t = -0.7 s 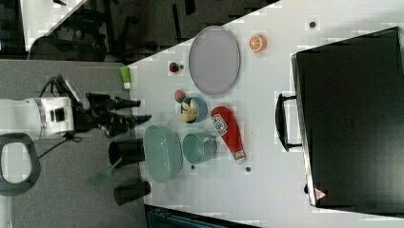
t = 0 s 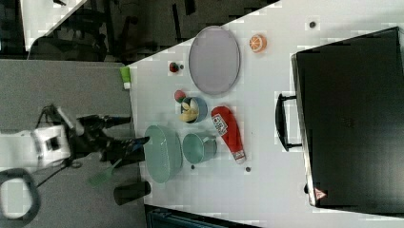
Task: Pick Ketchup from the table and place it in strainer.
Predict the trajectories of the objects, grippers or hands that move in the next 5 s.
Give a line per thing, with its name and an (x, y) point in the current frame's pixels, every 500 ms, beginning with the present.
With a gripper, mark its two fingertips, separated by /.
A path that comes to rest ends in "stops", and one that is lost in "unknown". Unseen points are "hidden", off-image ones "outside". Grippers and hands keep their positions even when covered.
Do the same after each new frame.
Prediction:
red ketchup bottle: (229, 132) (229, 132) (229, 132) (228, 132) (226, 129) (224, 127) (192, 125) (163, 129) (152, 137) (147, 144) (145, 150)
black two-finger gripper: (131, 119)/(150, 139) (177, 125)/(189, 133) (208, 126)/(217, 127) (221, 126)/(230, 128) (223, 126)/(231, 127) (225, 126)/(232, 127) (192, 125)/(200, 125) (162, 128)/(170, 129) (152, 137)/(160, 138) (148, 146)/(155, 147) (144, 150)/(152, 152)

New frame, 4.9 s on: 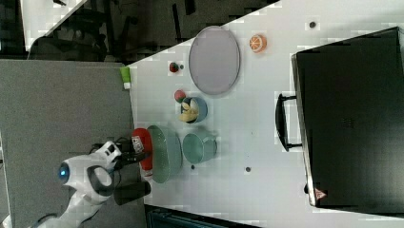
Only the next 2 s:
red ketchup bottle: (143, 150) (150, 151) (157, 152) (163, 153) (163, 153)
black two-finger gripper: (145, 152)/(151, 154) (142, 141)/(153, 145) (140, 130)/(154, 137) (137, 121)/(155, 132) (134, 129)/(150, 152)

